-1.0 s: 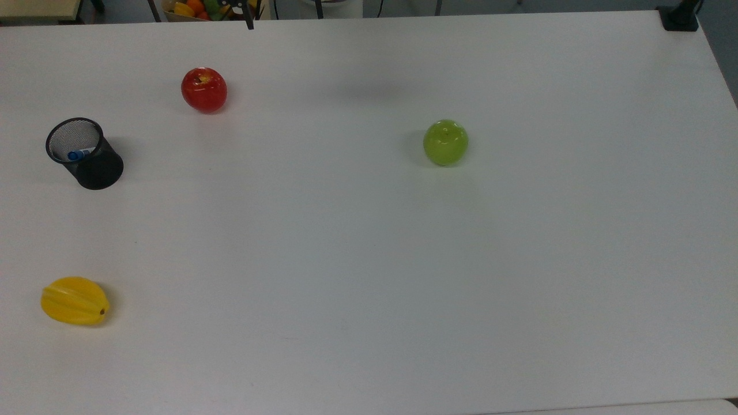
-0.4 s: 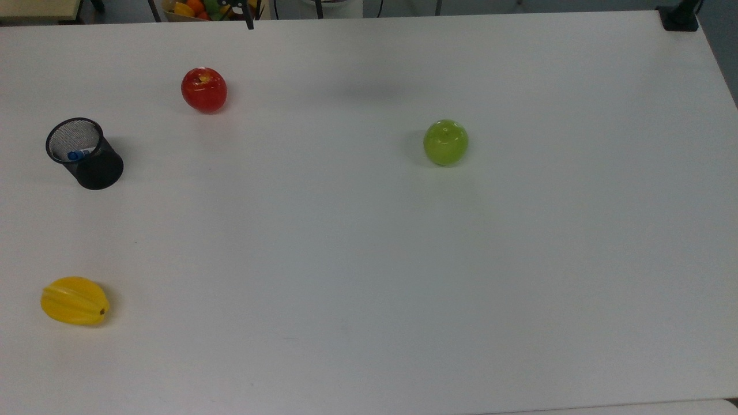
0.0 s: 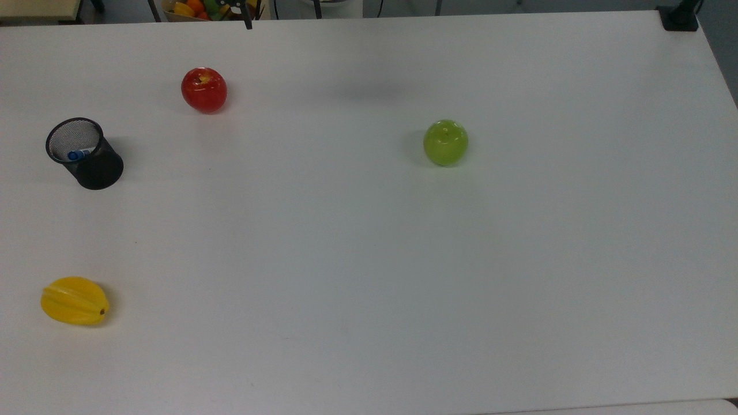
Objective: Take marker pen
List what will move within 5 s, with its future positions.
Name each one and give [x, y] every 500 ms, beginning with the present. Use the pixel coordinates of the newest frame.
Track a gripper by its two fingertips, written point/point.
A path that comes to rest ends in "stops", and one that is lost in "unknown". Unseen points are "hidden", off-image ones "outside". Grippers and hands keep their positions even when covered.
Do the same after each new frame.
gripper: [251, 26]/[314, 16] [247, 26]/[310, 16] [227, 23]/[291, 15] [155, 23]/[224, 24] [76, 33]/[144, 43] [47, 83]/[97, 96] [53, 119]/[87, 128] [50, 138]/[82, 146] [60, 153]/[92, 161] [73, 160]/[87, 163] [74, 161]/[85, 163]

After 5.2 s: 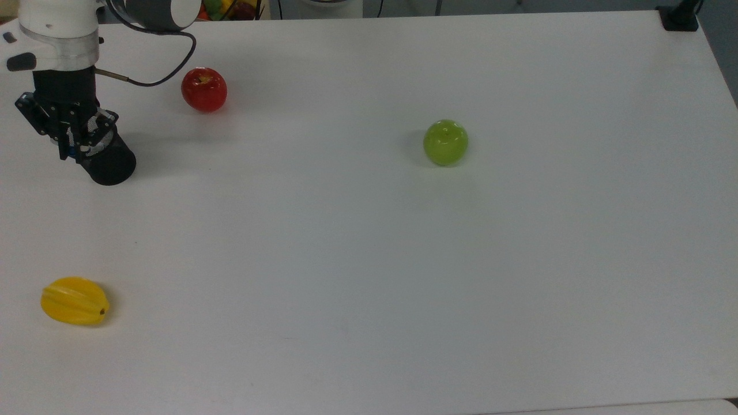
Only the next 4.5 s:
blue-capped white marker pen: [89, 149] [45, 115] [110, 84] [229, 70] [318, 74] [377, 91] [384, 124] [383, 141] stops
gripper: [67, 158]/[79, 161] [18, 115]/[32, 119] [78, 83]/[93, 85] [220, 84]/[233, 84] [323, 83]/[335, 81] [376, 117]/[387, 115] [386, 154]/[397, 152] [371, 161]/[412, 153] [351, 139]/[404, 130] [298, 41]/[359, 36]

